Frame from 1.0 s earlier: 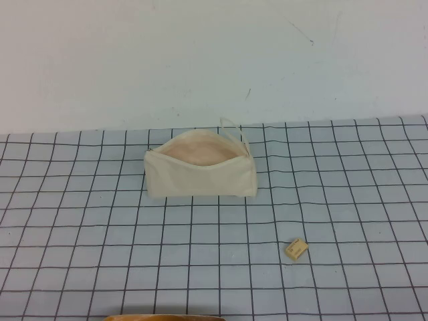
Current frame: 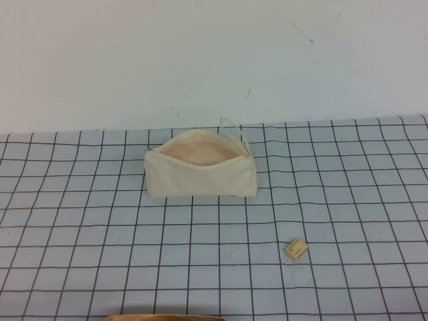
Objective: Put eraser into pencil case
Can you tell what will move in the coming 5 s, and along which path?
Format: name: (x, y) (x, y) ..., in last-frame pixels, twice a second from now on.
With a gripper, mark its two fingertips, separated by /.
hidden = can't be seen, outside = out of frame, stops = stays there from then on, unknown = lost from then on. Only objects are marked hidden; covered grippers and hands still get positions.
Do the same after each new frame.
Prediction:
robot's right gripper: outside outside outside outside (392, 206)/(392, 206) (298, 228)/(311, 204) (288, 259)/(304, 237) (290, 254)/(300, 241) (284, 206)/(295, 194) (211, 114)/(223, 103) (193, 128)/(205, 118)

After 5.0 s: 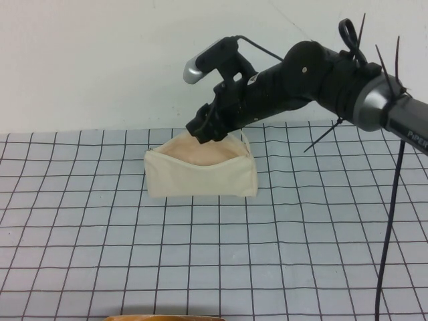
robot's right gripper: (193, 128)/(205, 118) (193, 112)/(205, 102) (289, 67)/(289, 66) outside outside outside outside outside outside outside outside

